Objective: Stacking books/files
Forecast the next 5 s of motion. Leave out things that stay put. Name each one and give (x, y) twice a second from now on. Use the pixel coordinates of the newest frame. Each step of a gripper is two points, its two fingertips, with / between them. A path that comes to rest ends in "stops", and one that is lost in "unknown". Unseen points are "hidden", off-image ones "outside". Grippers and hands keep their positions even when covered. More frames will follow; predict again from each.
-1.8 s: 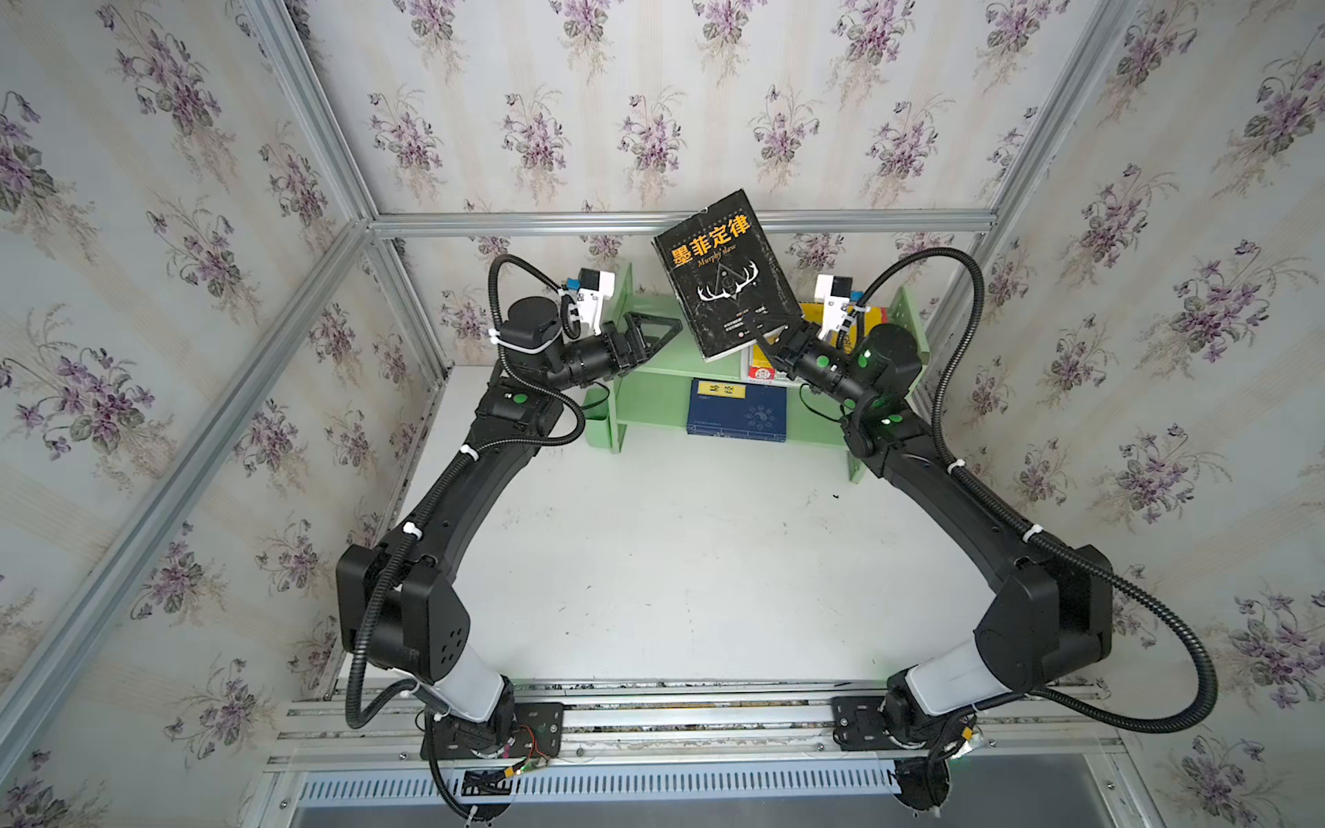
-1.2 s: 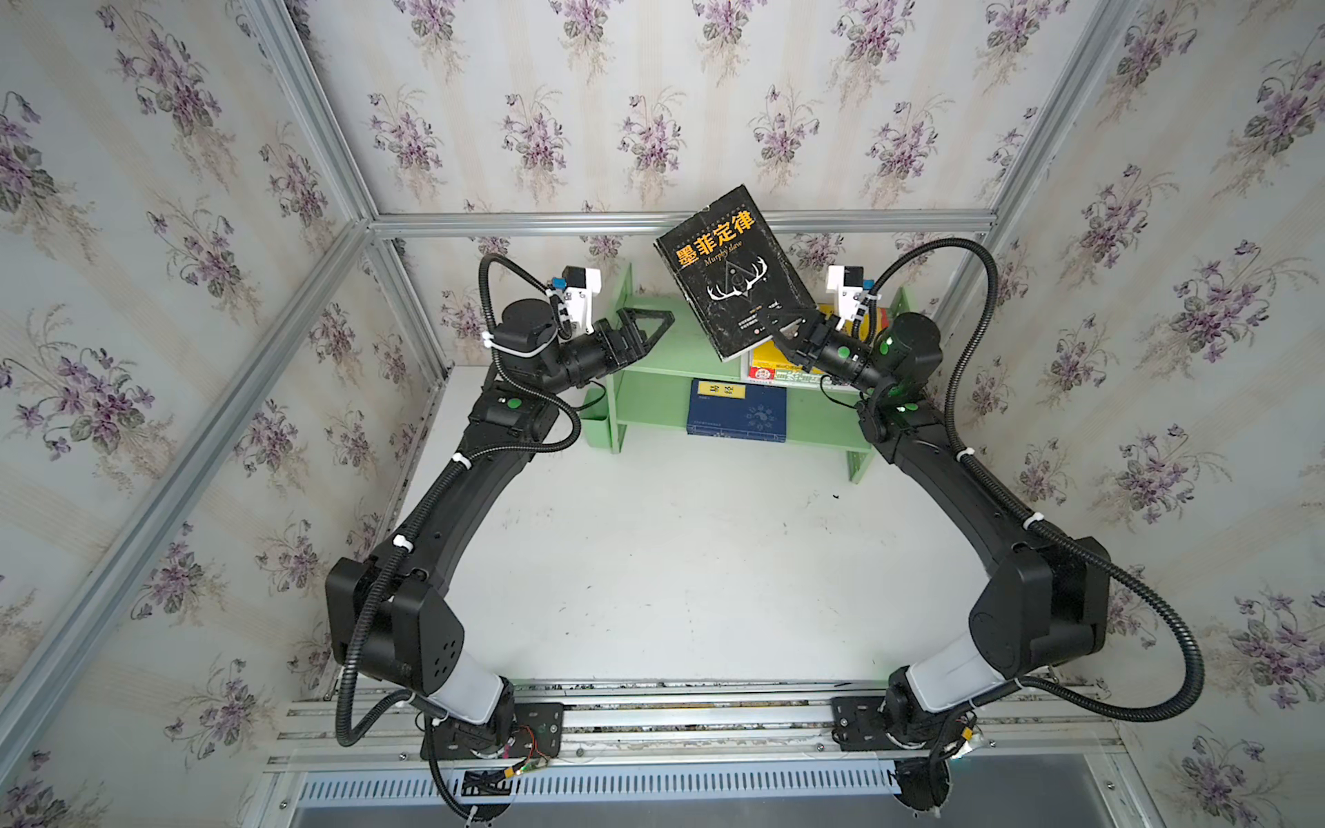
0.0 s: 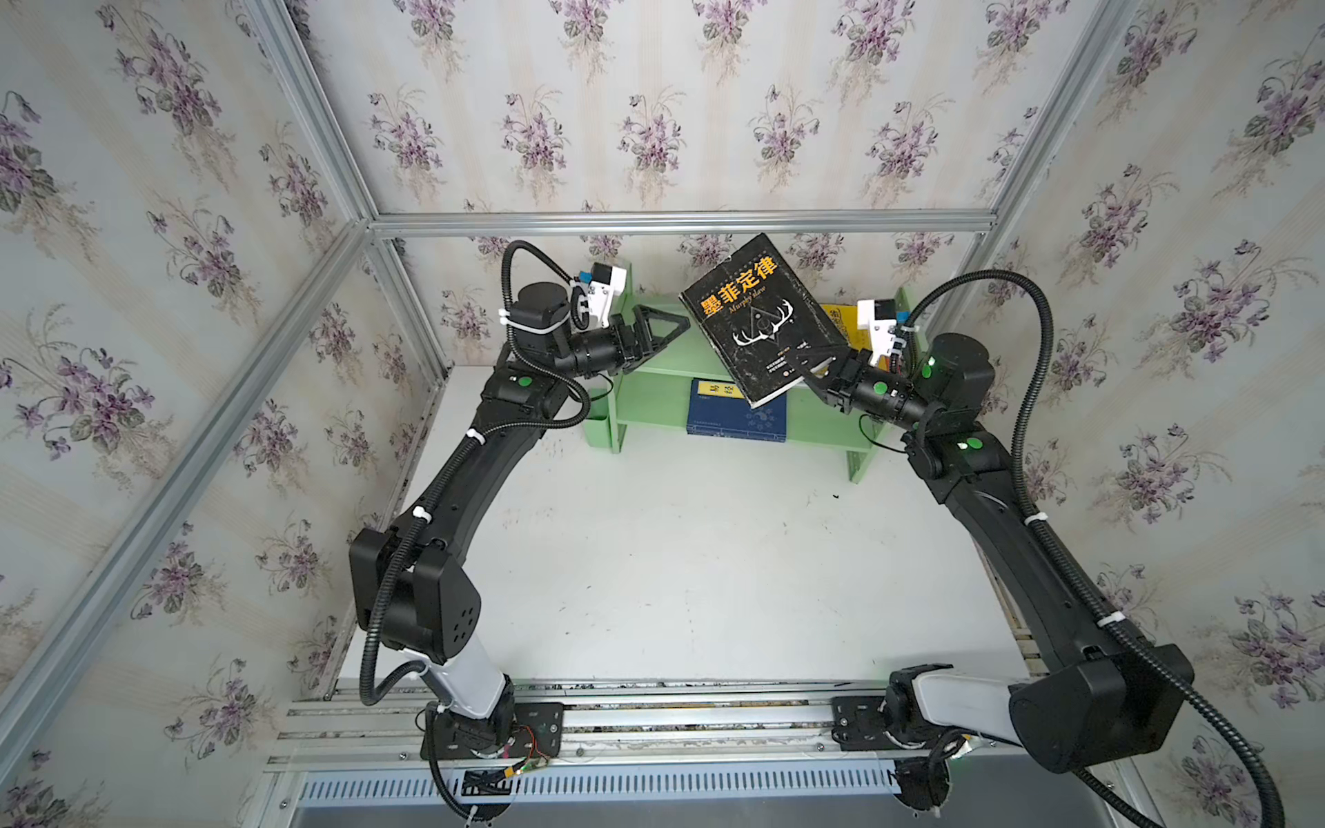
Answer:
black book with orange title: (764, 321) (766, 348) (770, 357) (756, 360) (746, 367) (735, 343) (726, 314) (712, 302) (712, 300) (700, 312) (694, 315)
left gripper: (692, 321)/(681, 331) (687, 335)/(677, 346) (688, 346)/(679, 355) (695, 348)/(685, 358) (685, 348)/(679, 357) (671, 333)/(667, 344) (669, 315)/(663, 328) (658, 313)/(652, 325) (658, 303)/(653, 317) (650, 298)/(646, 312) (652, 314)/(646, 325)
right gripper: (807, 368)/(805, 381) (814, 393)/(812, 406) (821, 404)/(817, 416) (810, 404)/(806, 417) (802, 406)/(798, 419) (792, 379)/(790, 392) (779, 365)/(777, 380) (767, 359)/(765, 373) (768, 349)/(766, 363) stops

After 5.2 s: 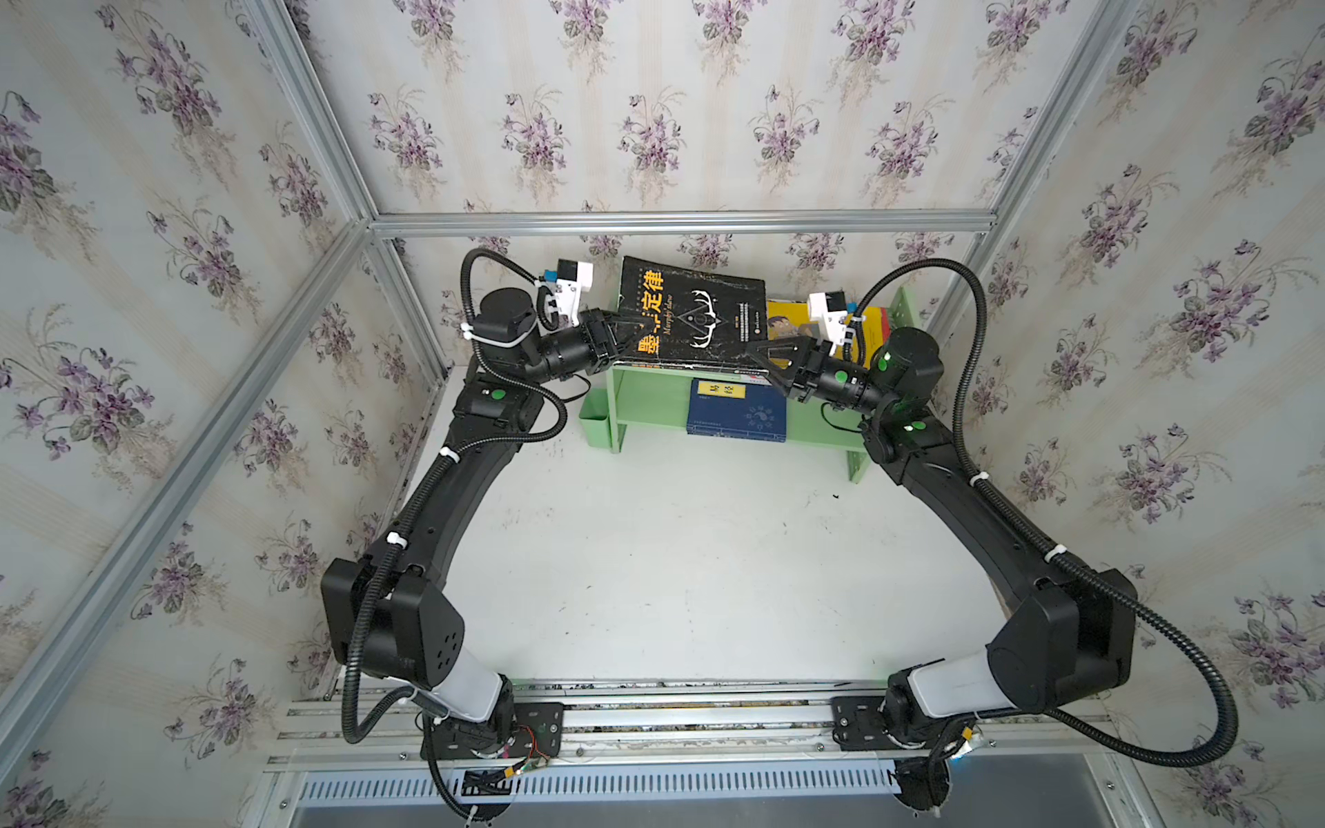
black book with orange title: (692, 317) (693, 306) (728, 296) (797, 296) (804, 315) (814, 323) (821, 324) stops
right gripper: (760, 348)/(758, 362) (757, 343)/(756, 357) (783, 330)/(785, 345) (849, 325)/(851, 339) (857, 340)/(859, 353) (866, 347)/(867, 359) (872, 347)/(872, 360) (873, 348)/(873, 360) (874, 347)/(874, 360) stops

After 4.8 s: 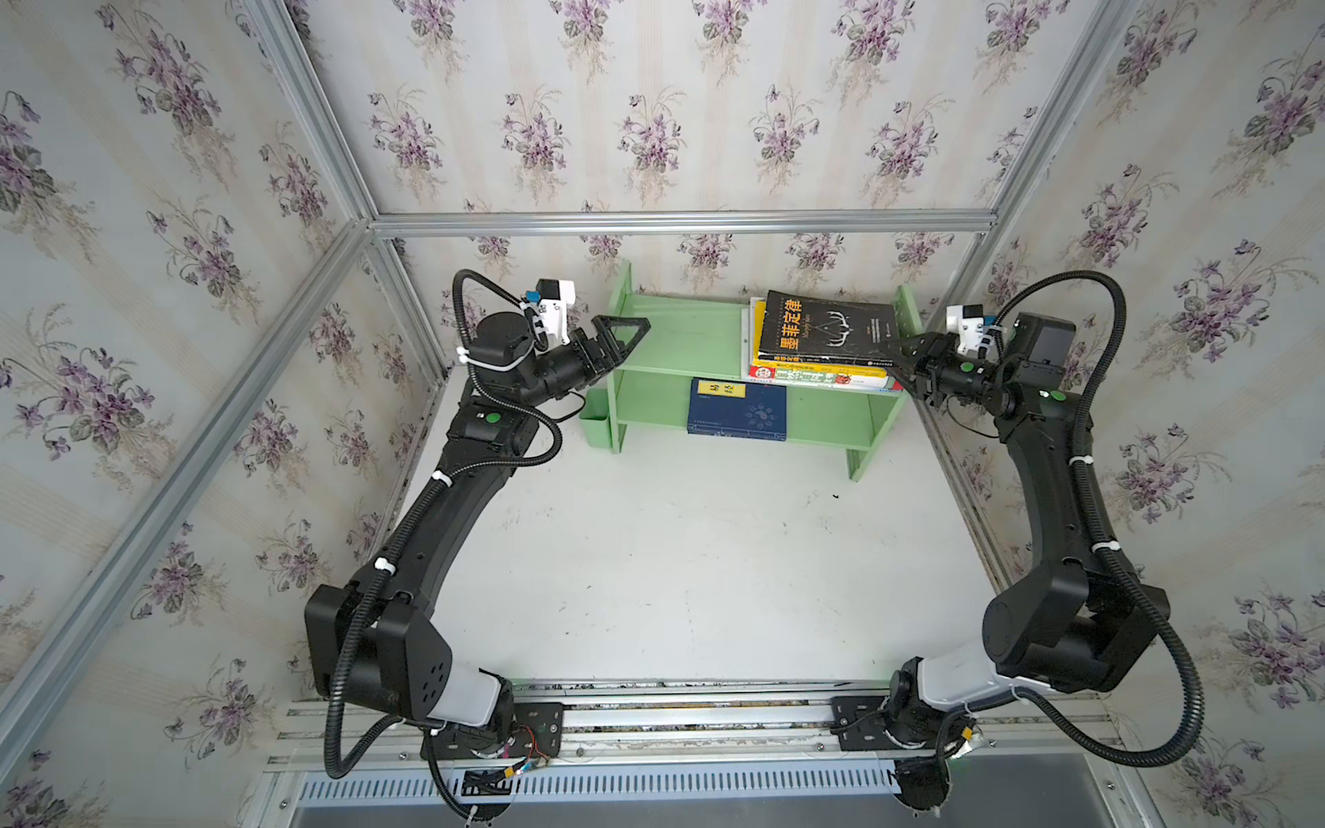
left gripper: (650, 321)/(642, 333) (651, 322)/(642, 334) (652, 323)/(641, 335) (650, 323)/(640, 335) (649, 323)/(638, 335) (646, 323)/(638, 335) (646, 323)/(636, 335) (644, 321)/(636, 334) (644, 319)/(636, 331) (644, 319)/(636, 331) (620, 345)/(611, 358)

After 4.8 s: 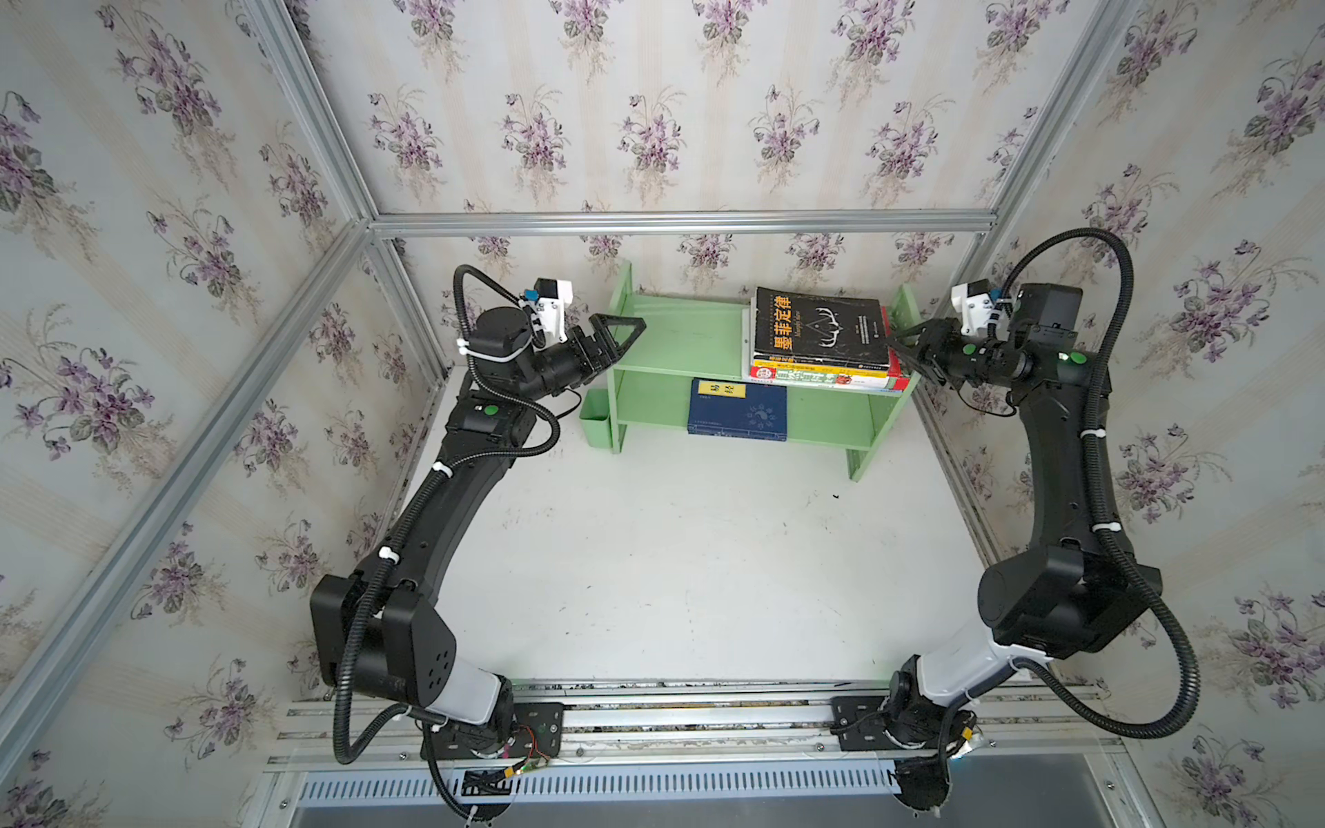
black book with orange title: (822, 327) (852, 341) (882, 354) (886, 352) (886, 353) (888, 356) (888, 356) (888, 356) (888, 356) (888, 356) (882, 345)
green desktop shelf: (754, 373) (780, 384) (807, 395) stops
yellow book: (818, 339) (847, 351) (876, 362) (883, 361) (883, 361) (884, 364) (884, 364) (884, 364) (884, 364) (884, 364) (879, 353)
white and red book: (822, 350) (851, 361) (880, 373) (887, 371) (887, 371) (888, 374) (888, 375) (888, 375) (888, 375) (888, 375) (883, 362)
blue book with yellow label: (737, 410) (760, 421) (783, 433) stops
left gripper: (644, 319)/(636, 331) (584, 385)/(575, 398) (524, 451)/(513, 466) (521, 459)/(490, 468) (517, 455)/(487, 466) (517, 450)/(487, 464) (516, 449)/(487, 465) (513, 450)/(484, 467) (511, 453)/(482, 470) (505, 462)/(477, 480) (499, 462)/(472, 483)
right gripper: (894, 333)/(892, 350) (904, 358)/(902, 374) (913, 383)/(911, 397) (914, 375)/(912, 390) (918, 371)/(916, 387) (929, 354)/(927, 373) (940, 337)/(938, 357) (959, 359)/(953, 381) (974, 400)/(962, 424) (950, 459)/(930, 484) (937, 456)/(918, 479)

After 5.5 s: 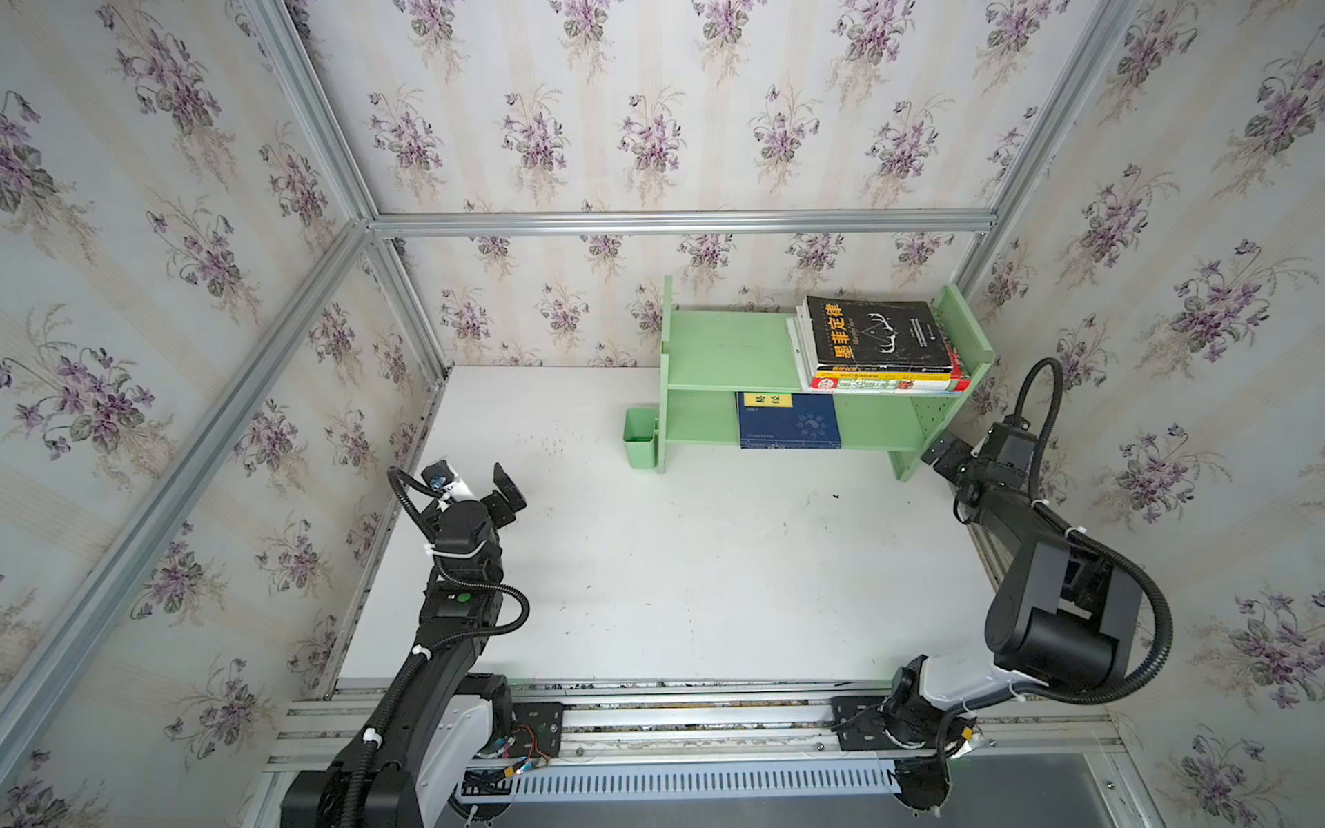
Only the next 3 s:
left gripper: (497, 462)/(470, 482) (511, 470)/(478, 482) (528, 474)/(493, 482) (536, 469)/(499, 476) stops
right gripper: (940, 435)/(921, 457) (923, 478)/(905, 505) (913, 489)/(896, 515) (871, 479)/(861, 511) (815, 482)/(813, 515) (822, 478)/(817, 511) (828, 474)/(822, 507)

